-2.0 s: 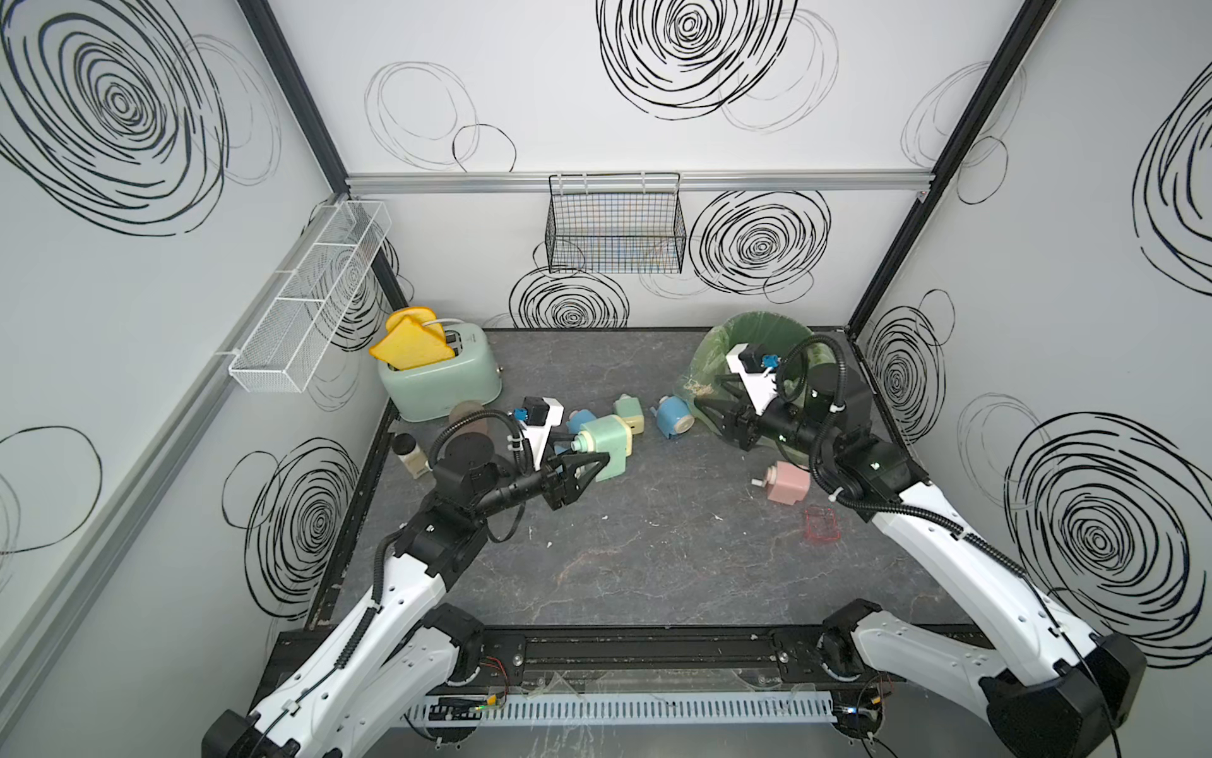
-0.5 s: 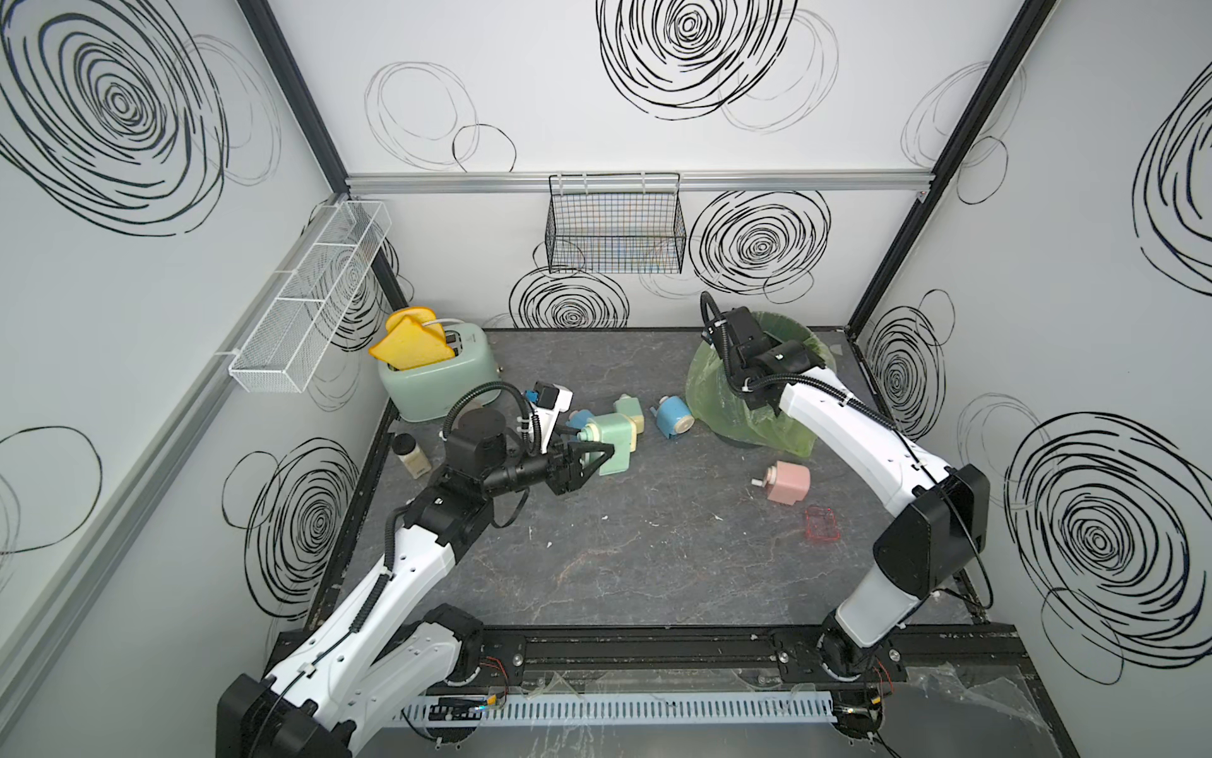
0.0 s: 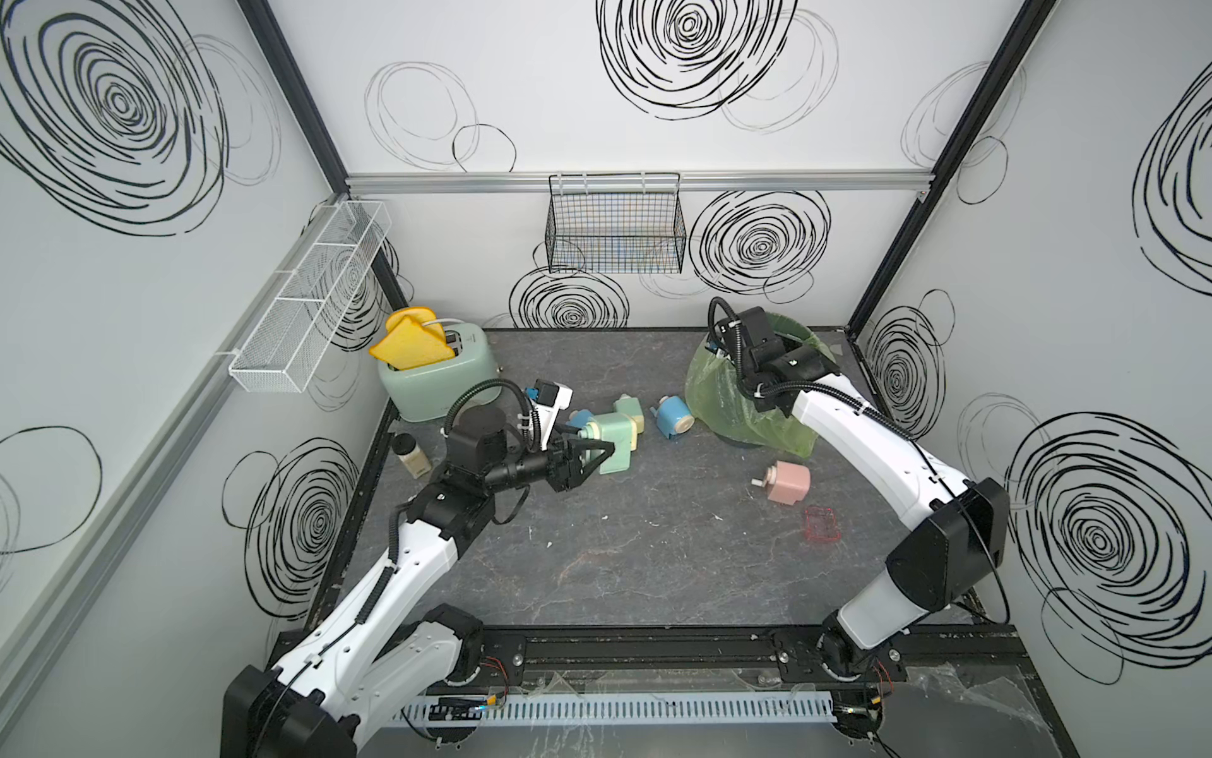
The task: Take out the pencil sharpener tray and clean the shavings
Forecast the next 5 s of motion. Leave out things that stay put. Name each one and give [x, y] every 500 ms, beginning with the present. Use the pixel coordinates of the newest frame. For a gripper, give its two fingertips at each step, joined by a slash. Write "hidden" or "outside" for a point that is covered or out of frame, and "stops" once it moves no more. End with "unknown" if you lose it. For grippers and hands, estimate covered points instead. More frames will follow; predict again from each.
clear green shavings tray: hidden hidden hidden hidden hidden hidden hidden [773, 360] [743, 412] [706, 478] [706, 478]
robot's left gripper: [597, 436]/[612, 448] [598, 435]/[613, 448] [599, 436]/[614, 448] [599, 435]/[614, 447] [599, 434]/[614, 447] [600, 434]/[614, 447] [597, 432]/[612, 444] [602, 430]/[615, 442] [614, 423]/[619, 440] stops
robot's right gripper: [780, 366]/[791, 341] [783, 364]/[788, 336] [784, 369]/[785, 342] [790, 355]/[791, 328] [787, 364]/[788, 337] [791, 362]/[793, 335] [779, 355]/[790, 327] [788, 365]/[815, 344] [735, 441]/[750, 415] [712, 494]/[719, 468] [701, 491]/[719, 476]

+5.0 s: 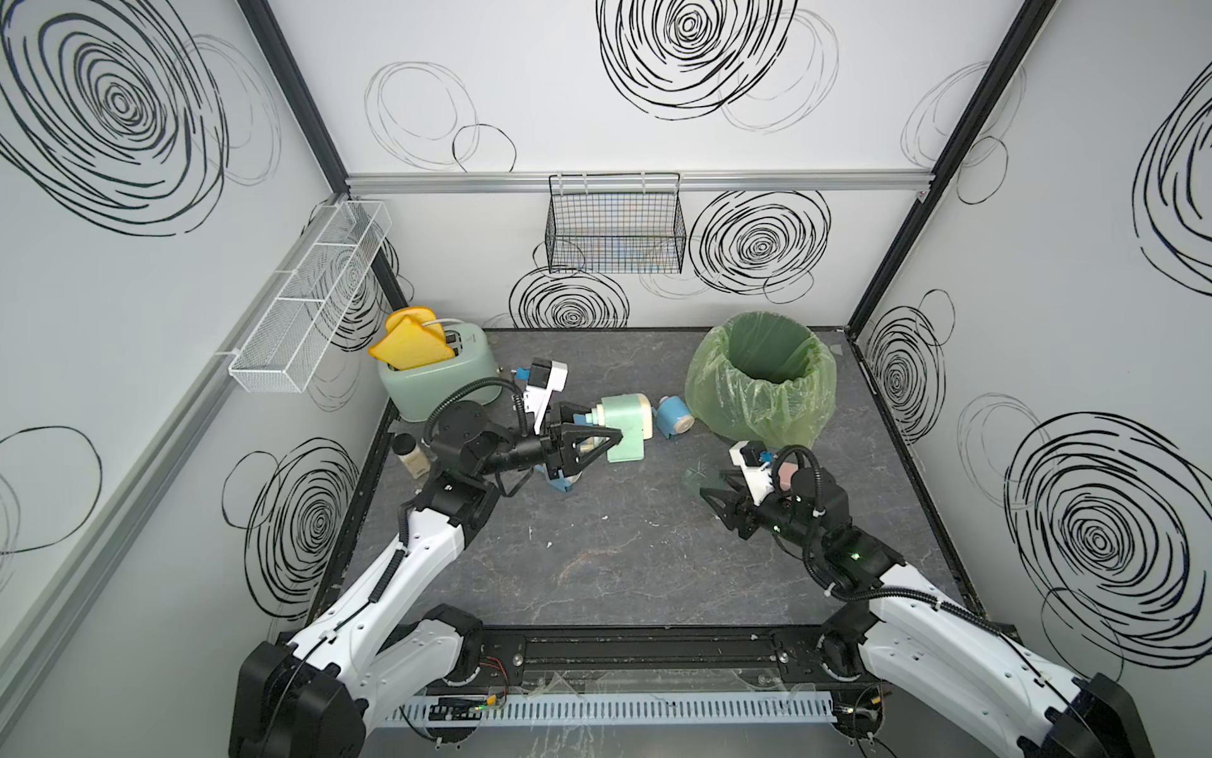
green pencil sharpener: [623, 426] [623, 428] [622, 429] [626, 439] [645, 486] [643, 521] [644, 526] [646, 528] [652, 531] [657, 534] [670, 530]
clear green shavings tray: [706, 478] [714, 487] [702, 508] [693, 526] stops
robot's left gripper: [614, 418]/[619, 434] [614, 420]/[620, 436] [614, 421]/[620, 436] [614, 421]/[620, 436] [639, 493]/[649, 510] [630, 517]/[648, 533] [631, 519]/[652, 536] [632, 523]/[657, 543] [630, 520]/[665, 549] [645, 521]/[676, 548] [672, 519]/[694, 539]
robot's right gripper: [701, 491]/[719, 476] [701, 494]/[722, 484] [683, 525]/[704, 514] [685, 541]/[715, 527] [685, 497]/[726, 489] [702, 480]/[742, 472] [707, 479]/[745, 470] [710, 477]/[748, 467] [702, 489]/[738, 478] stops

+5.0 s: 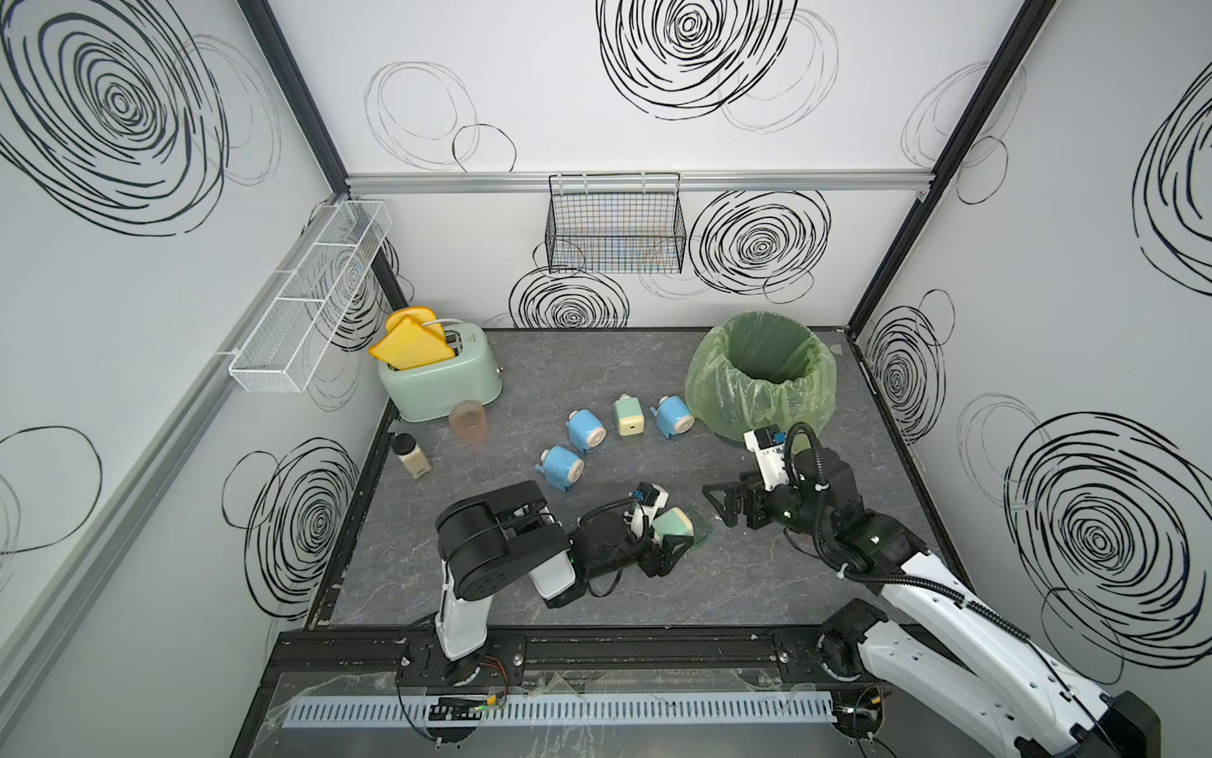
green pencil sharpener: [669, 531] [693, 517] [707, 506] [703, 506] [720, 515] [732, 517] [735, 517] hidden hidden hidden [735, 517]
clear green shavings tray: [697, 529] [719, 520] [733, 514] [733, 514] [748, 516] [760, 517] [763, 517] hidden hidden hidden hidden
robot's left gripper: [671, 521]/[693, 541] [719, 491]/[740, 511] [709, 489]/[732, 510] [705, 488]/[732, 511] [721, 499]/[748, 520] [734, 492]/[762, 512] [654, 446]/[684, 456] [524, 409]/[559, 397] [501, 448]/[533, 430] stops
robot's right gripper: [704, 490]/[740, 477] [713, 479]/[752, 468] [719, 475]/[759, 464] [720, 474]/[758, 462] [719, 475]/[758, 463] [721, 474]/[759, 462] [705, 474]/[737, 461] [630, 514]/[657, 485] [579, 502]/[603, 466] [558, 480]/[581, 452] [561, 477]/[575, 458]

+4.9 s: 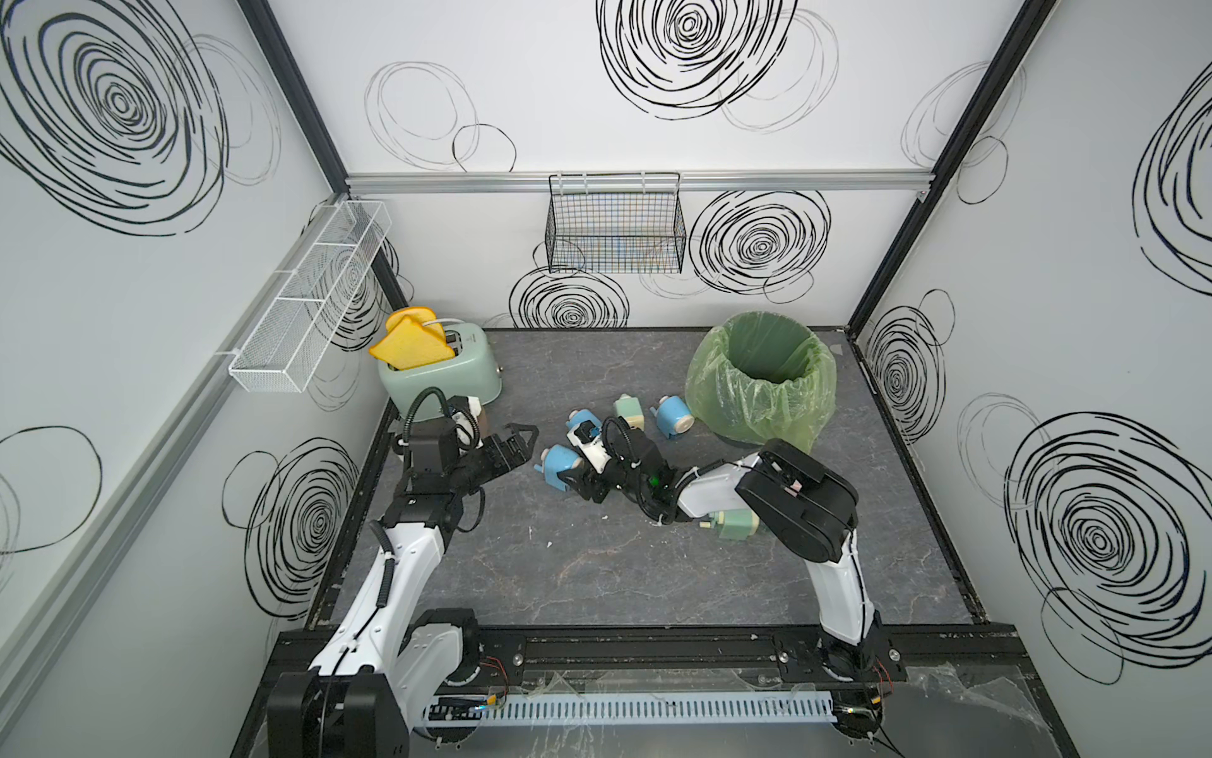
blue pencil sharpener: [561, 466] [595, 476] [630, 485] [657, 493] [648, 481] [636, 468] [638, 478] [637, 477] [636, 476] [632, 469] [623, 445]
clear blue shavings tray: [564, 479] [599, 491] [633, 502] [661, 512] [654, 500] [640, 488] [639, 499] [639, 497] [642, 495] [662, 485] [678, 472]
robot's left gripper: [506, 447]/[538, 431] [566, 435]/[588, 440] [621, 458]/[635, 488] [641, 477]/[651, 506] [642, 475]/[649, 497] [623, 456]/[626, 478] [626, 463]/[626, 488] [624, 462]/[627, 486] [622, 459]/[625, 483] [618, 454]/[622, 478] [611, 443]/[619, 463]
robot's right gripper: [560, 475]/[574, 456] [600, 488]/[608, 468] [656, 497]/[656, 473] [667, 498]/[666, 475] [669, 499]/[667, 468] [667, 506]/[665, 467] [655, 512]/[650, 469] [648, 503]/[646, 471] [648, 500]/[647, 472] [676, 489]/[674, 463] [684, 488]/[683, 463]

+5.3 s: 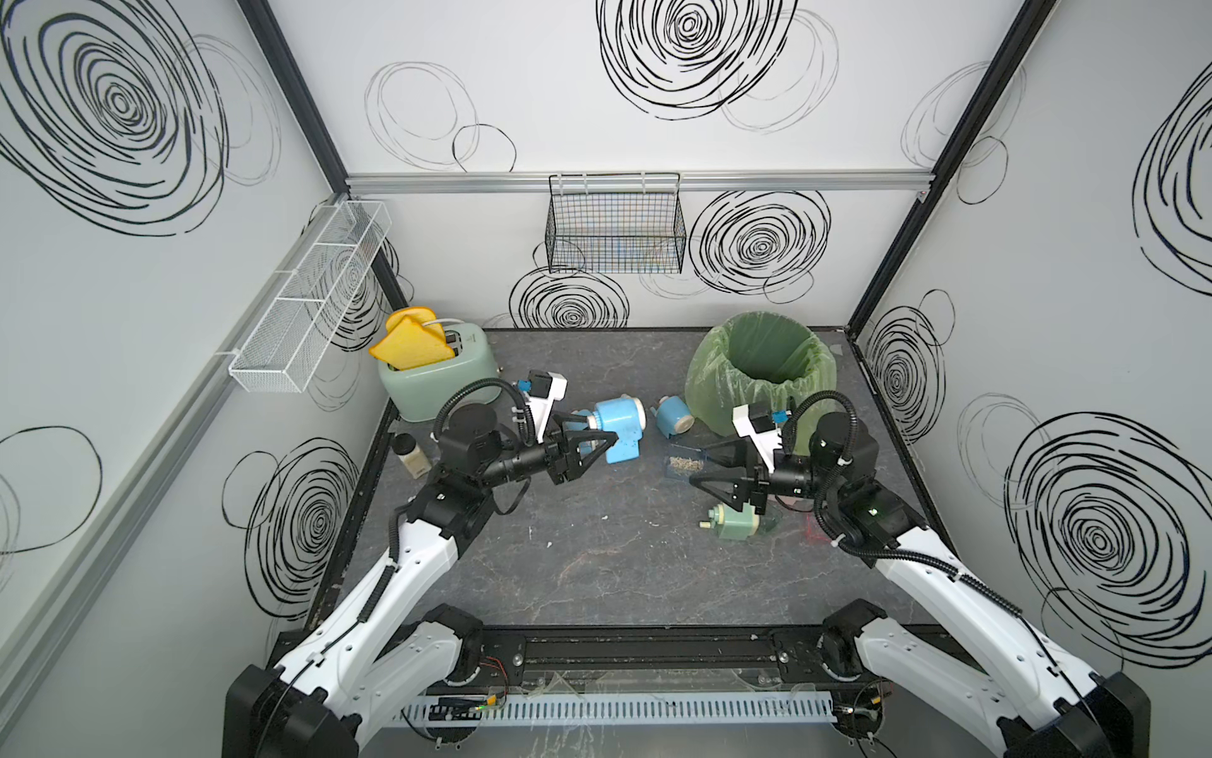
clear blue shavings tray: [686, 464] [721, 391] [777, 362] [788, 366] [769, 371] hidden hidden hidden hidden hidden hidden
robot's right gripper: [690, 479]/[694, 453] [709, 392]/[730, 373] [772, 353]/[801, 339] [786, 364]/[815, 352] [775, 361]/[799, 342] [779, 368]/[796, 343] [788, 368]/[797, 340] stops

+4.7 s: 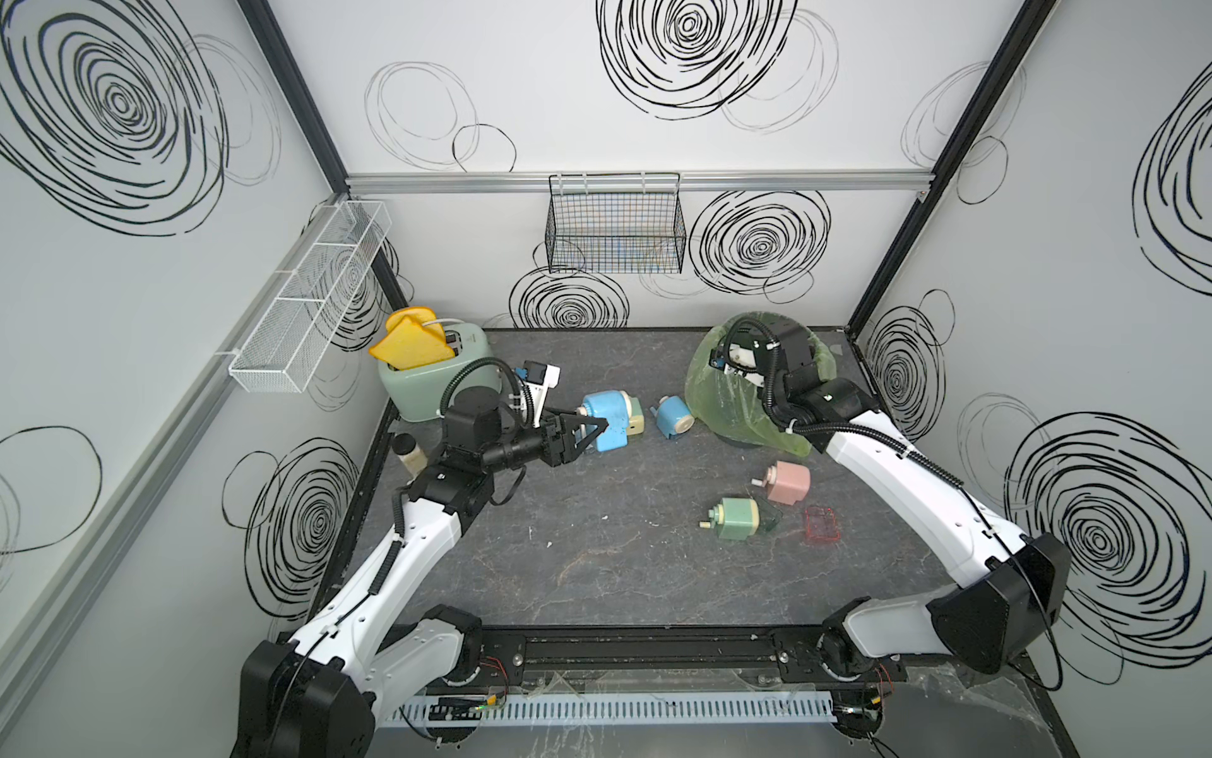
blue pencil sharpener: [604, 419] [604, 419] [604, 419] [604, 419] [606, 415] [608, 412] [617, 420] [636, 448] [647, 471] [618, 488] [598, 495]
clear blue shavings tray: hidden hidden hidden hidden hidden hidden [762, 406] [742, 459] [717, 501] [686, 520] [667, 528]
robot's left gripper: [588, 418]/[604, 424] [588, 418]/[604, 424] [588, 418]/[604, 424] [586, 417]/[602, 424] [585, 417]/[601, 423] [585, 413]/[600, 418] [601, 405]/[606, 417] [622, 430]/[621, 453] [633, 443]/[639, 472] [601, 489]/[619, 508] [573, 482]/[596, 494]
robot's right gripper: [784, 366]/[792, 338] [793, 357]/[804, 329] [791, 363]/[801, 335] [785, 368]/[796, 341] [792, 358]/[806, 332] [800, 359]/[830, 338] [745, 428]/[762, 400] [740, 477]/[740, 445] [726, 524]/[722, 493] [684, 528]/[692, 504] [661, 544]/[675, 522]

